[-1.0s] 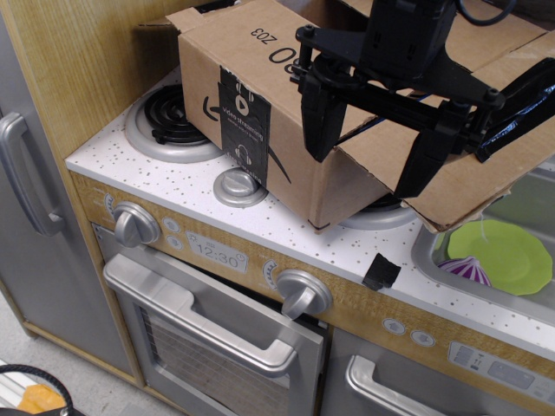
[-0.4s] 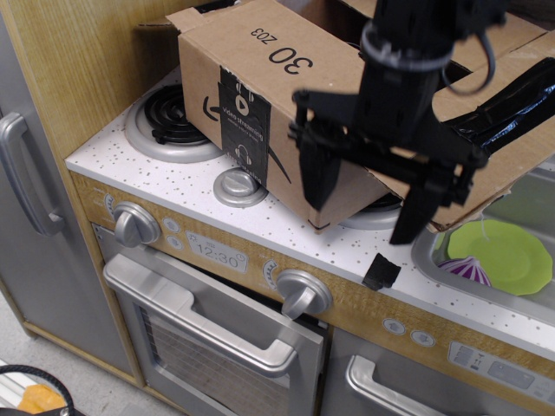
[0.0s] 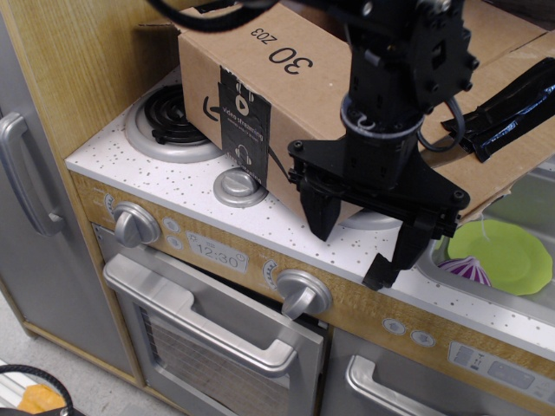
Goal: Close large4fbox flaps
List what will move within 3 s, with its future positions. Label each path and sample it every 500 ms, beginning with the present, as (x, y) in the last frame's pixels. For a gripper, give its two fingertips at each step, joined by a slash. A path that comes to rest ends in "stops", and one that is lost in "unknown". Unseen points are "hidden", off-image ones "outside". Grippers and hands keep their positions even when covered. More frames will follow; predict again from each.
black robot gripper: (323, 240)/(399, 270) (334, 235)/(402, 270) (349, 206)/(412, 245) (341, 128)/(400, 179) (304, 56)/(355, 113) (275, 64)/(321, 112) (245, 71)/(288, 111)

